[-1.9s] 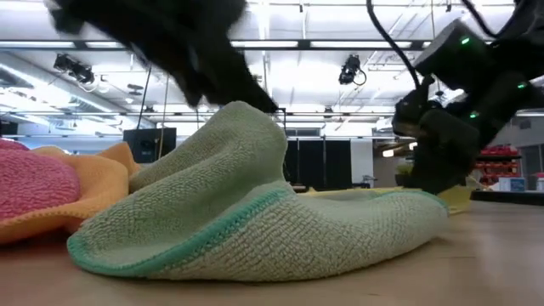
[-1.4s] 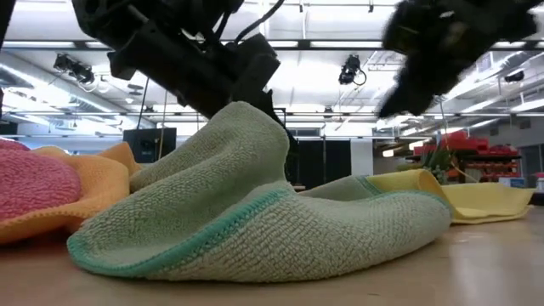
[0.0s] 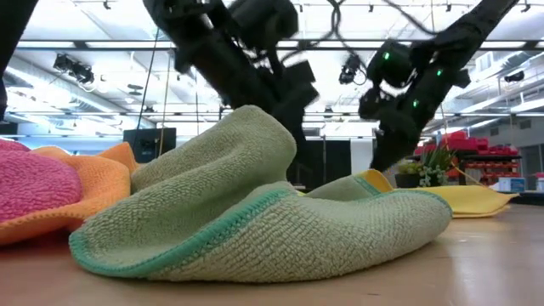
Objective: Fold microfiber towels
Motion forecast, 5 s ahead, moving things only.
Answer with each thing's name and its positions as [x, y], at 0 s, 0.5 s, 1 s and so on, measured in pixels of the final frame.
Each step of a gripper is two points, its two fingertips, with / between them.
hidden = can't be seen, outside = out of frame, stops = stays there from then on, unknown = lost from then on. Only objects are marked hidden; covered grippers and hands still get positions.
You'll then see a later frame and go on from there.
yellow microfiber towel: [406, 198] [406, 198] [405, 198] [416, 199] [418, 200] [417, 203] [416, 205] stops
green microfiber towel: [251, 208] [251, 208] [251, 208] [249, 207] [249, 207] [244, 210] [239, 212] [234, 213] stops
robot's left gripper: [314, 165]/[315, 165] [372, 126]/[373, 125] [356, 210]/[357, 210] [335, 196]/[336, 196] [365, 172]/[366, 172] [364, 219]/[366, 218] [359, 214]/[360, 214] stops
robot's right gripper: [370, 174]/[370, 174] [367, 104]/[367, 104] [371, 193]/[371, 193] [388, 206]/[388, 206] [382, 165]/[382, 165] [392, 207]/[392, 207] [387, 174]/[388, 174] [399, 182]/[408, 183] [391, 197]/[402, 198] [381, 169]/[386, 172] [377, 210]/[377, 210]

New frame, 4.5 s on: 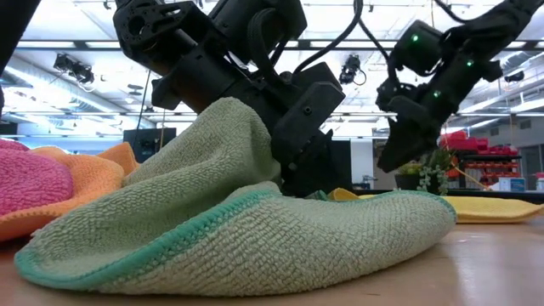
yellow microfiber towel: [416, 206] [413, 206] [410, 205] [402, 204] [394, 204] [401, 204] [412, 205] [399, 200] [375, 193] [366, 199] [366, 201]
green microfiber towel: [230, 213] [232, 213] [230, 212] [226, 210] [223, 208] [233, 207] [241, 209] stops
robot's left gripper: [361, 212]/[361, 212] [360, 211]/[361, 211] [352, 209]/[352, 209] [341, 212]/[342, 212] [333, 216]/[333, 216] [281, 196]/[282, 196] [331, 143]/[332, 143] [350, 209]/[351, 209] [320, 206]/[321, 207] [321, 152]/[322, 151] [300, 125]/[300, 124]
robot's right gripper: [381, 169]/[386, 172] [377, 210]/[377, 210] [377, 211]/[377, 211] [377, 213]/[377, 213] [379, 214]/[379, 214] [384, 216]/[384, 216] [396, 169]/[396, 169] [418, 208]/[418, 208] [436, 205]/[436, 205] [428, 198]/[428, 198] [396, 155]/[396, 155]

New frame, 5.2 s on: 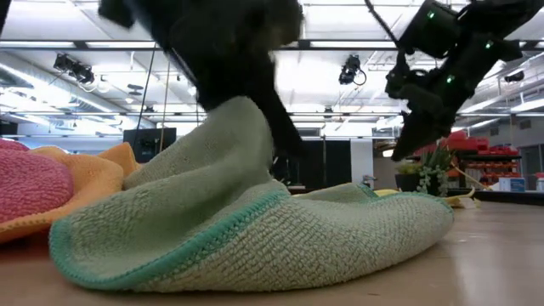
yellow microfiber towel: [366, 201] [366, 201] [366, 201] [366, 201] [366, 201] [366, 201] [370, 202] [375, 202] [376, 202] [376, 202] [390, 205]
green microfiber towel: [239, 211] [181, 210] [123, 208] stops
orange microfiber towel: [76, 190] [72, 185] [68, 180] stops
robot's left gripper: [306, 163]/[306, 162] [178, 233]/[177, 234] [263, 115]/[264, 115] [305, 210]/[305, 210] [307, 211]/[308, 212] [334, 146]/[335, 146] [318, 191]/[319, 191] [337, 154]/[337, 154] [341, 147]/[341, 147] [338, 192]/[338, 192] [320, 207]/[321, 207]
robot's right gripper: [395, 162]/[395, 162] [412, 199]/[412, 199] [400, 183]/[400, 183] [391, 185]/[391, 185] [410, 204]/[410, 204] [409, 176]/[409, 176] [453, 215]/[453, 215] [433, 180]/[433, 180] [421, 178]/[421, 178] [385, 197]/[385, 197] [411, 209]/[411, 210]

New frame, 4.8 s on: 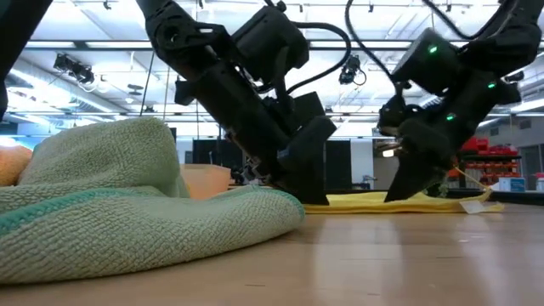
yellow microfiber towel: [377, 203] [410, 207] [410, 207] [418, 208] [425, 209] stops
robot's left gripper: [323, 209]/[323, 209] [322, 197]/[322, 198] [321, 201]/[321, 201] [308, 200]/[308, 200] [329, 127]/[330, 126] [348, 138]/[348, 138] [354, 196]/[355, 196] [356, 205]/[356, 205] [382, 160]/[382, 160] [355, 186]/[352, 200] [350, 192]/[349, 201]
robot's right gripper: [397, 213]/[397, 213] [408, 179]/[408, 179] [412, 203]/[412, 203] [418, 199]/[418, 199] [406, 145]/[406, 145] [464, 148]/[463, 148] [493, 172]/[492, 172] [530, 218]/[530, 218] outside/[540, 188] outside/[518, 180] outside/[517, 181]

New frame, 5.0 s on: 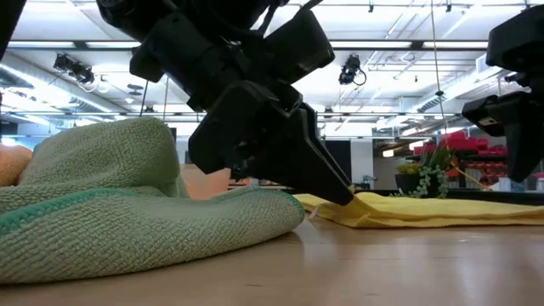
yellow microfiber towel: [425, 211] [421, 205] [432, 212] [435, 214] [435, 214] [435, 213] [435, 213] [436, 214] [437, 214] [440, 205] [456, 166]
robot's left gripper: [350, 192]/[349, 201] [373, 173]/[373, 174] [449, 226]/[449, 226] [446, 235]/[464, 237] [496, 173]/[536, 175] [470, 211]/[509, 222] [457, 250]/[477, 260] [457, 261]/[462, 264] [457, 263]/[460, 264] [475, 194]/[476, 194] [409, 102]/[410, 102]
robot's right gripper: outside/[517, 181] outside/[518, 181] outside/[520, 183] outside/[521, 183] outside/[521, 184] outside/[521, 183] outside/[542, 188] outside outside outside outside/[542, 113]

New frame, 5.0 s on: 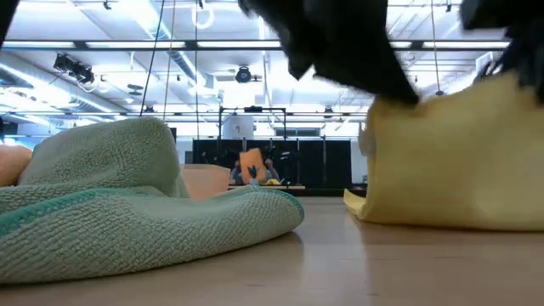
yellow microfiber towel: [456, 166] [446, 187] [440, 193] [435, 196] [434, 196] [434, 196] [434, 196] [432, 192] [428, 185] [419, 182] [414, 190]
robot's left gripper: [409, 102]/[410, 102] [378, 162]/[379, 162] [373, 175]/[374, 176] [370, 170]/[371, 171] [374, 168]/[375, 168] [373, 168]/[374, 169] [373, 168]/[374, 168] [374, 168]/[374, 168] [379, 150]/[380, 150] [361, 134]/[361, 135] [350, 162]/[351, 163]
robot's right gripper: outside/[542, 113] [494, 164]/[494, 164] [466, 165]/[465, 165] [464, 146]/[457, 147] [476, 188]/[486, 186] [463, 166]/[474, 173] [452, 184]/[464, 194] [461, 191]/[461, 192] [443, 158]/[443, 158] [425, 147]/[425, 147] [423, 177]/[423, 177]

